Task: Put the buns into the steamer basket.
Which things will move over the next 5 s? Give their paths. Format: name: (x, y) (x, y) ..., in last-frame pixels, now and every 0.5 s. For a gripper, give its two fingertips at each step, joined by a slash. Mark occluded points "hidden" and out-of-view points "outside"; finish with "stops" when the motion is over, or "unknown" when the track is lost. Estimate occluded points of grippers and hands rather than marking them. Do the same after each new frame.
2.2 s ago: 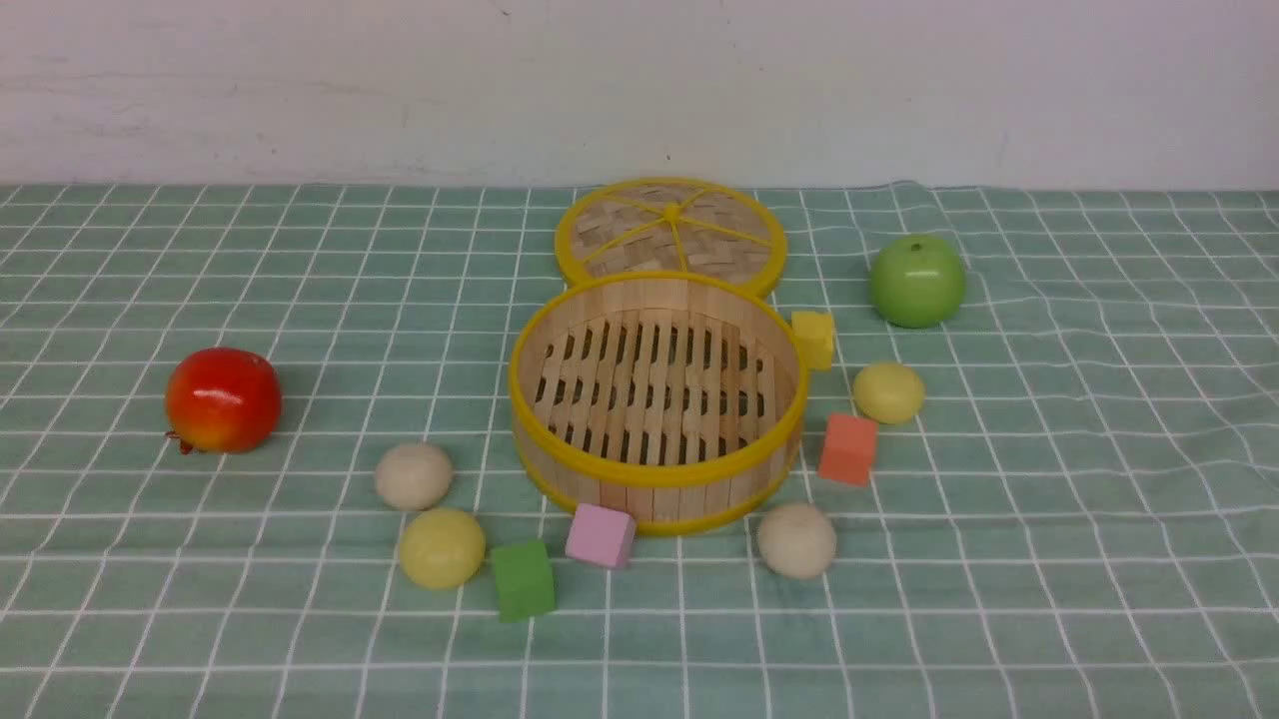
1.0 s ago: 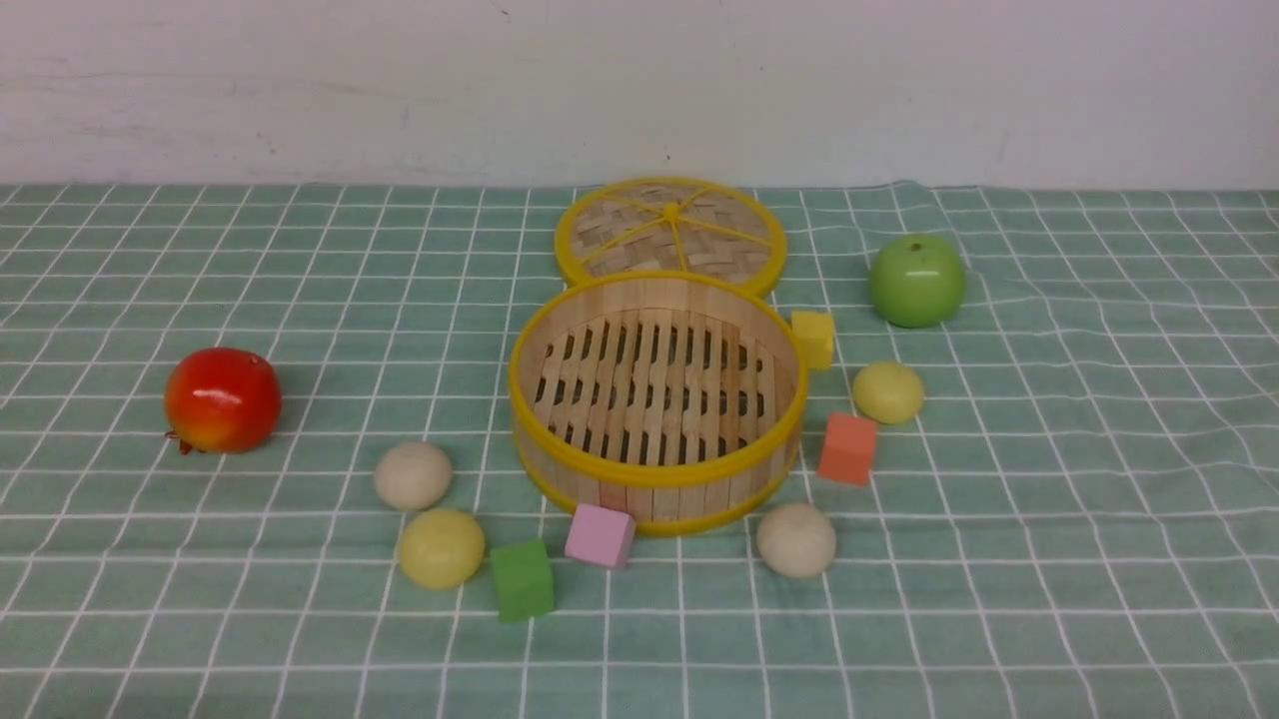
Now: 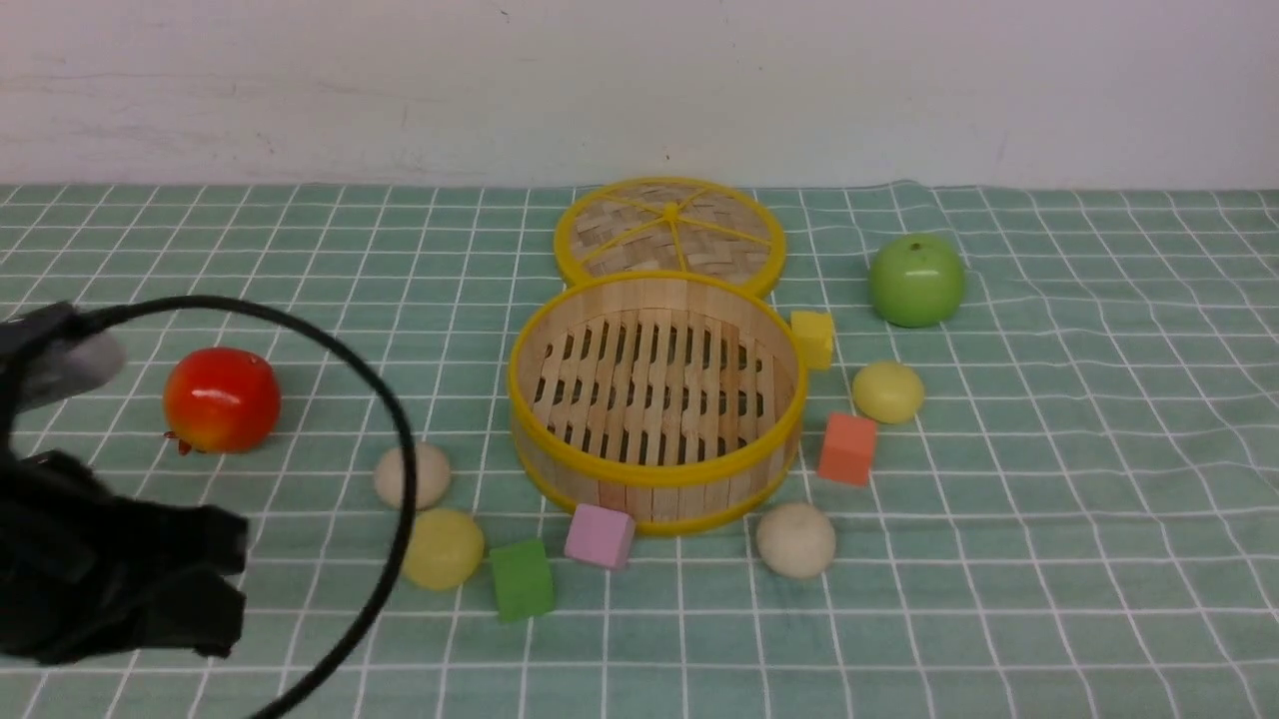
yellow bun: (442, 549) (442, 549) (440, 549) (511, 477) (583, 404) (608, 403) (605, 427) stops
white bun: (412, 475) hidden hidden hidden (412, 475) (412, 475) (412, 475) (411, 477) (410, 480) (482, 409) (579, 322)
robot's left gripper: (212, 599)/(212, 599) (432, 518)/(433, 518) (420, 503)/(465, 509) (448, 530)/(456, 531) (562, 335)/(562, 335) (602, 400)/(623, 399) (475, 336)/(513, 340) (384, 452)/(413, 452) (397, 446)/(443, 446) (410, 451)/(412, 451) (590, 294)/(592, 295)

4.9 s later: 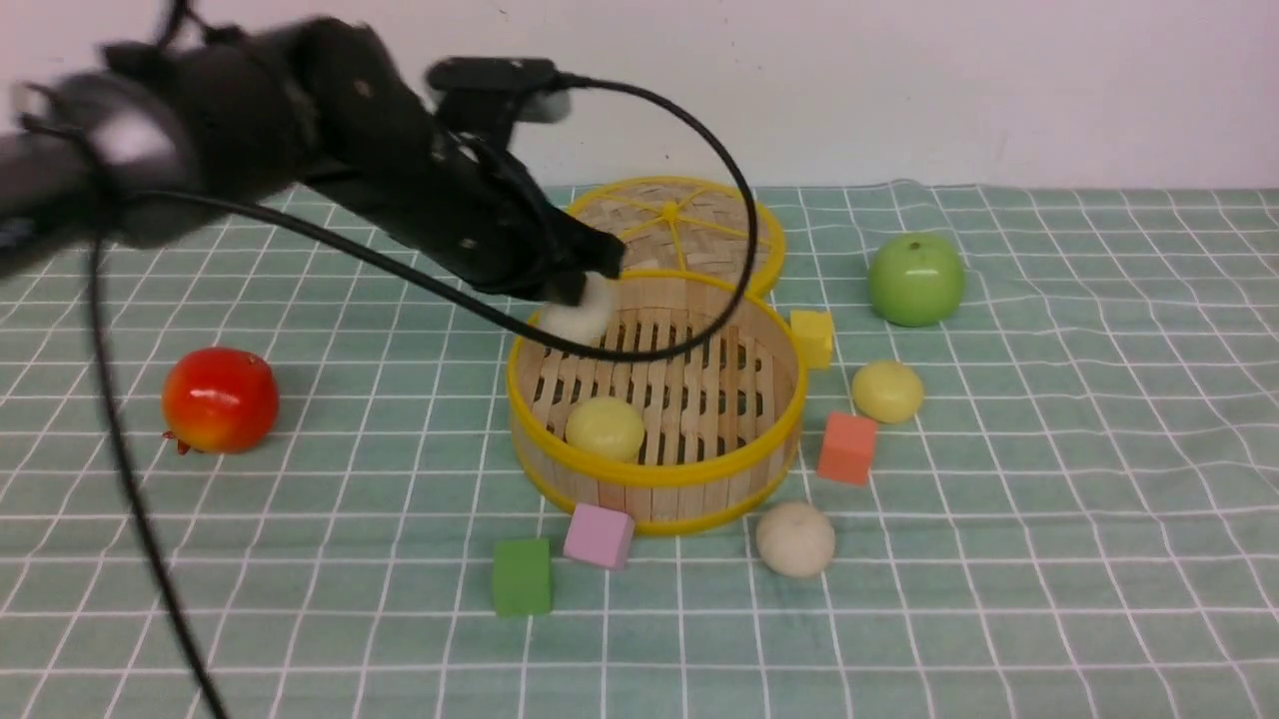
white bun: (578, 312) (583, 365) (594, 365) stops
white bun: (795, 539) (795, 539) (795, 539) (795, 539) (795, 539) (795, 539) (795, 539) (795, 539) (795, 539) (799, 546) (774, 516)
robot's left gripper: (572, 276)/(574, 276) (564, 333)/(603, 337) (504, 125)/(504, 125) (224, 423)/(224, 423) (36, 572)/(36, 572) (42, 578)/(42, 578) stops
robot's right gripper: outside outside outside outside outside outside outside (982, 595)/(985, 594) (783, 525)/(813, 512) (768, 523)/(794, 512) (765, 431)/(768, 430)

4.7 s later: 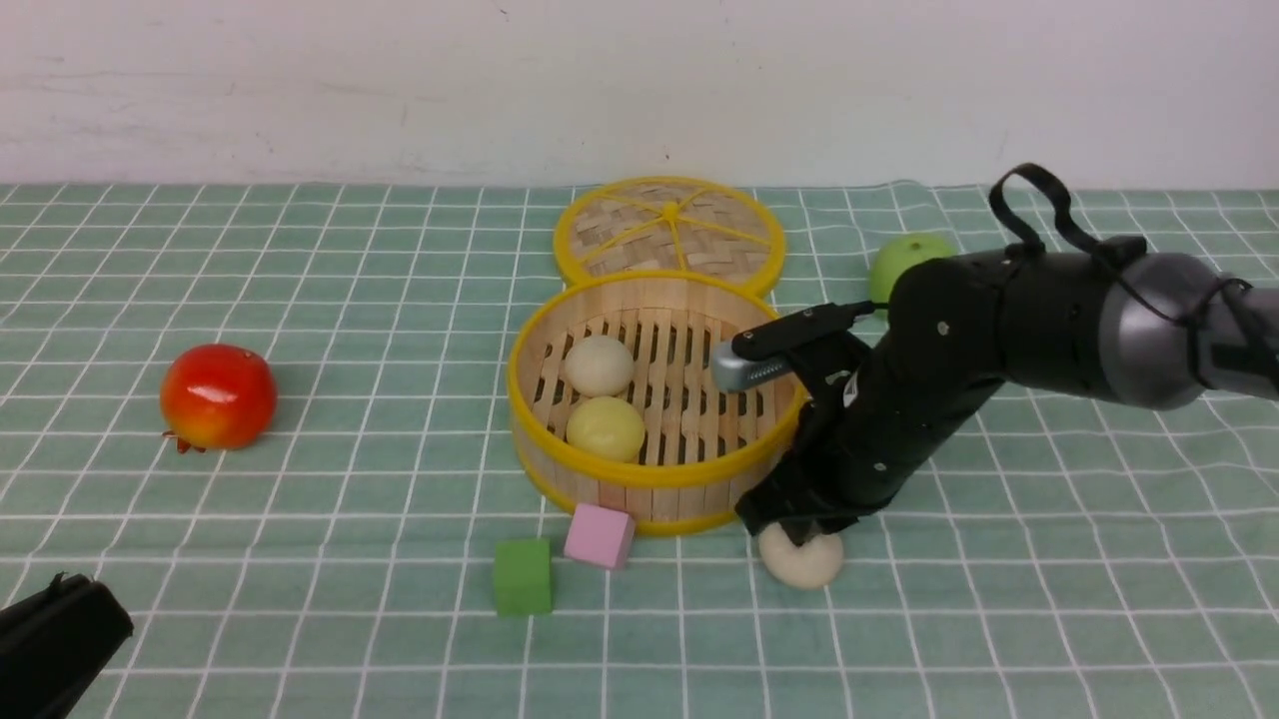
white bun: (801, 551) (755, 492) (709, 433) (699, 421) stops
yellow bun: hidden hidden (887, 391) (887, 391) (887, 391) (889, 393) (888, 365) (697, 322) (682, 348) stops
robot's right gripper: (785, 529)/(791, 526) (717, 344)/(721, 342) (676, 404)/(714, 390) (864, 295)/(930, 278) (884, 355)/(924, 350) (872, 374)/(910, 371) (893, 361)/(895, 361) (695, 282)/(697, 281) (654, 334)/(701, 316) (847, 331)/(885, 319) (1126, 420)/(1126, 420)

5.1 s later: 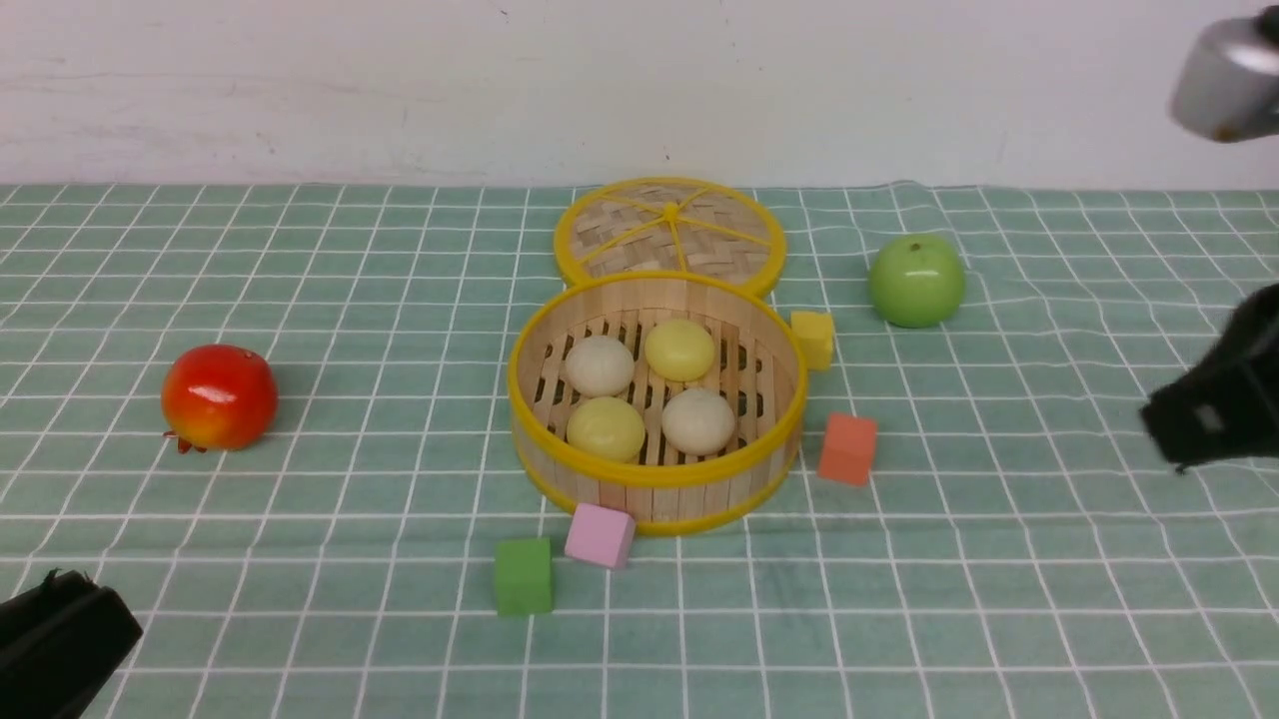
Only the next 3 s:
robot's left gripper: (30, 573)/(55, 584) (28, 572)/(55, 584) (37, 573)/(66, 585) (36, 573)/(67, 586) outside outside outside
robot's right gripper: (1164, 407)/(1164, 407) outside outside stops

